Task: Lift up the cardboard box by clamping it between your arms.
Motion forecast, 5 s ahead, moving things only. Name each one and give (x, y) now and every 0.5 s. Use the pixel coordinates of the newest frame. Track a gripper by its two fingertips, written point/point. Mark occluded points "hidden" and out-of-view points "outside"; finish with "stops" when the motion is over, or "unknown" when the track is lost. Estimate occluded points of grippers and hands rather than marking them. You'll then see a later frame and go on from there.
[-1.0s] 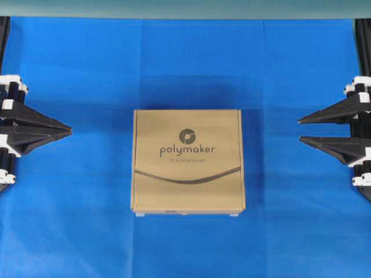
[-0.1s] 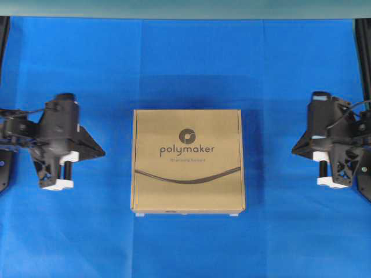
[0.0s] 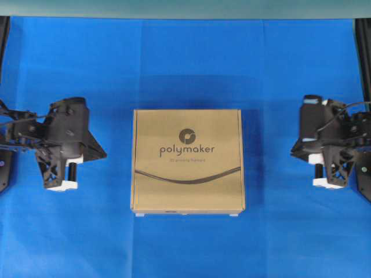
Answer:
brown cardboard Polymaker box: (188, 161) (188, 161) (188, 161) (190, 161) (187, 161) (186, 160) (186, 148) (188, 130) (190, 114) (191, 116) (190, 136)
left gripper: (106, 153)/(107, 156) (110, 145)/(111, 171) (122, 140)/(123, 172) (137, 141)/(136, 173) (138, 141)/(138, 173) (136, 137)/(134, 170) (126, 118)/(124, 157) (116, 91)/(112, 136) (108, 68)/(103, 118) (110, 71)/(106, 121) (121, 100)/(119, 143)
right gripper: (291, 151)/(290, 153) (287, 145)/(288, 169) (273, 140)/(274, 170) (246, 140)/(248, 172) (237, 140)/(239, 173) (237, 136)/(239, 170) (246, 118)/(248, 156) (262, 91)/(265, 136) (275, 69)/(278, 120) (273, 73)/(276, 122) (259, 100)/(261, 143)

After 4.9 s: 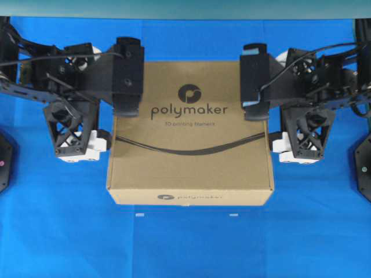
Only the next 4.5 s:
brown cardboard Polymaker box: (190, 134) (191, 147) (188, 156) (189, 159) (188, 159) (187, 159) (185, 160) (190, 161) stops
left gripper: (119, 97)/(117, 141) (132, 116)/(129, 154) (135, 128)/(133, 164) (139, 136)/(137, 169) (138, 138)/(137, 170) (137, 138)/(136, 171) (136, 137)/(134, 170) (125, 135)/(124, 168) (104, 132)/(103, 165) (96, 131)/(93, 166)
right gripper: (260, 97)/(263, 141) (251, 119)/(253, 157) (242, 131)/(244, 166) (239, 136)/(241, 169) (238, 137)/(239, 170) (237, 137)/(238, 170) (237, 138)/(238, 171) (253, 136)/(253, 168) (270, 134)/(268, 164) (276, 127)/(274, 157)

